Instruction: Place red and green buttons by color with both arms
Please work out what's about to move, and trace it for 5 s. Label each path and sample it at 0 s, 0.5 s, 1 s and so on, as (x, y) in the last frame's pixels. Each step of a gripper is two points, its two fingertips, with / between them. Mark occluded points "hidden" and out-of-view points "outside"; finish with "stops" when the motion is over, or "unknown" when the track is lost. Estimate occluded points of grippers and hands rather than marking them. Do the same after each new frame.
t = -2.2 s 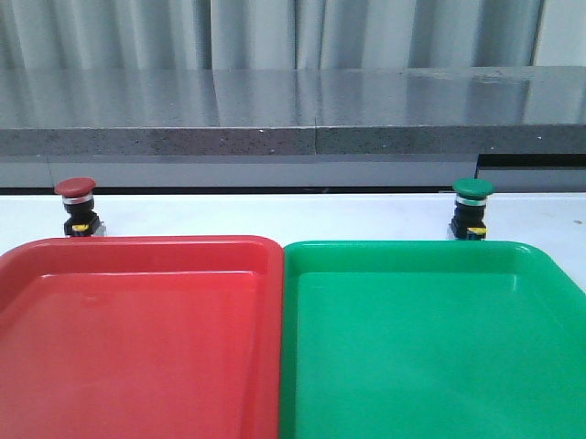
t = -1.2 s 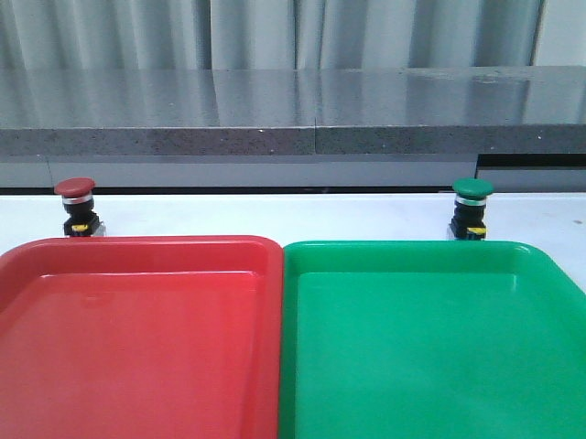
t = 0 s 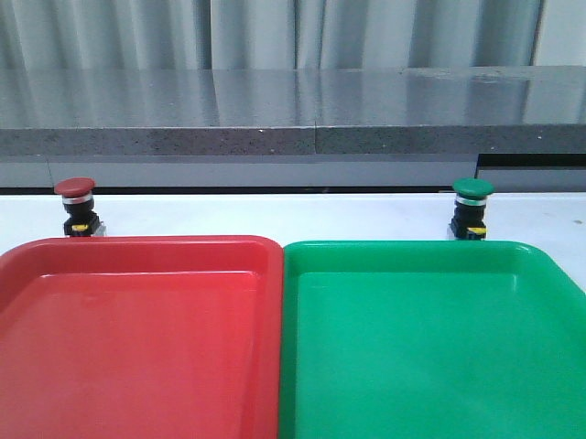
red push button: (81, 215) (81, 215) (81, 215) (81, 215) (75, 192) (70, 170) (64, 147) (81, 165) (90, 210) (100, 255) (106, 274)
robot's left gripper: outside outside (3, 154)/(69, 144) (84, 190)/(140, 184) (99, 239)/(152, 235) (112, 238)/(140, 236) (103, 171)/(131, 168) (119, 190)/(152, 185) (136, 238)/(171, 233) (138, 272)/(172, 267) (137, 296)/(178, 290)

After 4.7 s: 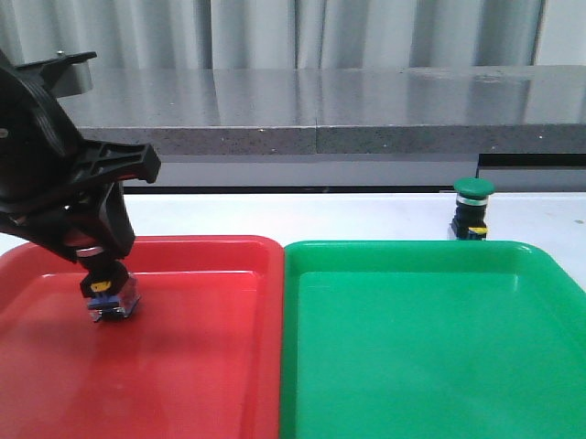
robot's left gripper: (140, 294)/(174, 289) (128, 297)/(188, 288) (127, 267)/(190, 256) (56, 117)/(121, 102) outside/(1, 51) outside outside outside outside stops

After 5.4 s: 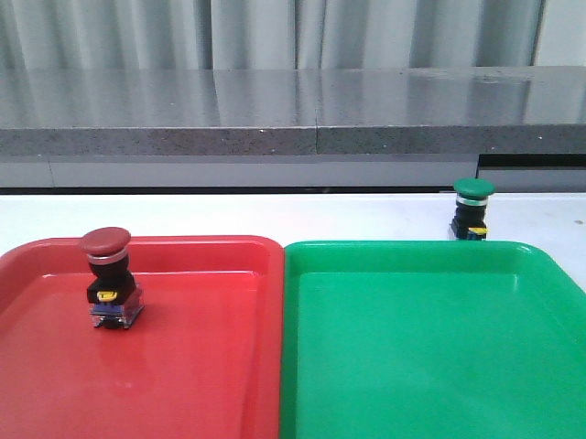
green push button: (471, 216) (471, 216) (471, 216) (471, 216) (471, 216) (471, 216) (471, 216) (471, 216) (473, 216) (476, 208) (470, 181)
robot's right gripper: outside outside outside outside outside outside (521, 72)/outside (450, 145)/(505, 149) (444, 197)/(497, 199) (453, 198)/(487, 199) (463, 140)/(500, 142)

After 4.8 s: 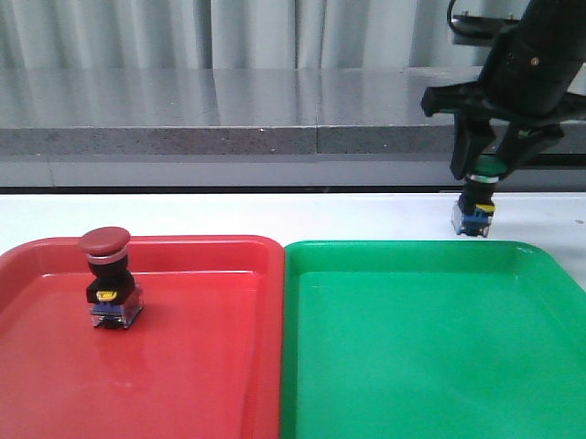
green push button: (478, 196) (458, 160) (448, 235) (443, 270) stops
robot's right gripper: (457, 177)/(492, 178) (433, 136)/(472, 138) (414, 218)/(455, 219) (413, 245)/(453, 246) (403, 257)/(468, 258) (414, 113)/(483, 118) outside outside stops

